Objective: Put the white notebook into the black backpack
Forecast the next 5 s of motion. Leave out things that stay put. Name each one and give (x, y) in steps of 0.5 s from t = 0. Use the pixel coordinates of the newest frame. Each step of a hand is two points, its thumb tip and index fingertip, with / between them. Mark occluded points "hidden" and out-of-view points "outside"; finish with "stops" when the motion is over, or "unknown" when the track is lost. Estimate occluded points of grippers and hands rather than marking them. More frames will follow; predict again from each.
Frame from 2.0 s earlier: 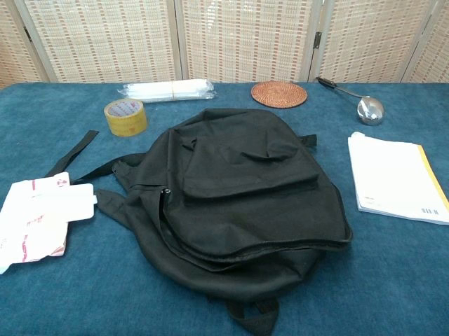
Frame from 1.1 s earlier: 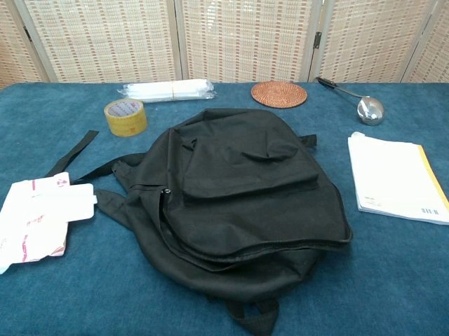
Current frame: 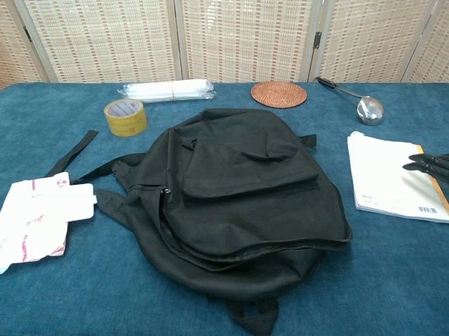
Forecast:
white notebook: (394, 177) (388, 171) (367, 155) (359, 150) (361, 155) (363, 148) (380, 114) (391, 56) (402, 7) (408, 13) (411, 20)
left hand: outside outside outside outside outside outside outside (36, 184)/(86, 108) (123, 219)/(186, 154) (187, 262)/(255, 202) (211, 259)/(263, 205)
right hand: (448, 220)/(403, 167) (438, 209)/(391, 155) (401, 182)/(365, 138) (389, 171)/(360, 136) (389, 182)/(376, 167) (396, 171)/(398, 163) (410, 126)/(428, 122) (422, 81)/(445, 76) outside outside outside

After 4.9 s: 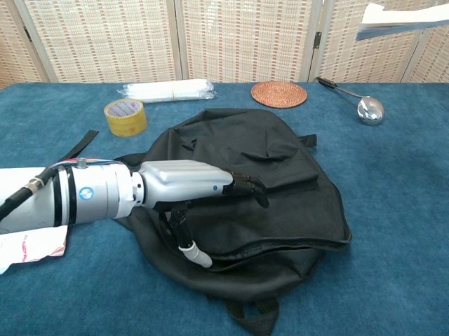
white notebook: (411, 19) (408, 26) (398, 8) hidden (344, 39) (319, 141) (295, 207) (253, 213) (233, 199) (219, 191) (218, 189)
black backpack: (234, 203) (234, 203) (233, 202) (235, 194) (235, 191) (235, 189) (235, 188) (235, 187) (235, 185) stops
left hand: (210, 265)/(267, 206) (217, 238)/(246, 202) (225, 199)/(235, 168) (215, 150)/(220, 120) (209, 125)/(213, 102) (203, 118)/(209, 99) (203, 115)/(208, 97) (202, 112)/(206, 95) (199, 108)/(203, 91) (199, 104)/(203, 86) (196, 103)/(201, 84)
right hand: outside outside outside outside outside (448, 144)/(448, 127) (384, 215)/(411, 200) (305, 223)/(322, 212) (274, 216)/(283, 206) (252, 205)/(258, 197) (251, 203)/(256, 194)

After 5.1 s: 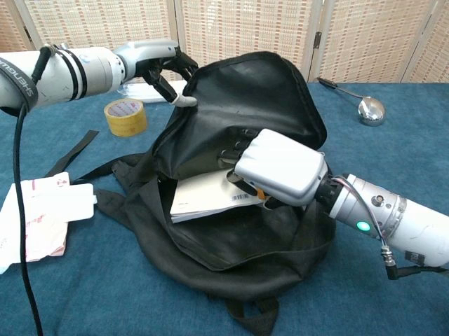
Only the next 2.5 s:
black backpack: (235, 183) (234, 183) (234, 192) (233, 201) stops
left hand: (196, 102)/(201, 83) (194, 105)/(199, 85) (189, 117)/(201, 102) (139, 119)/(157, 81) (86, 109)/(99, 67) outside
right hand: (251, 202)/(255, 194) (267, 201)/(206, 145) (334, 174)/(276, 92) (418, 162)/(378, 67) (448, 161)/(424, 66) outside

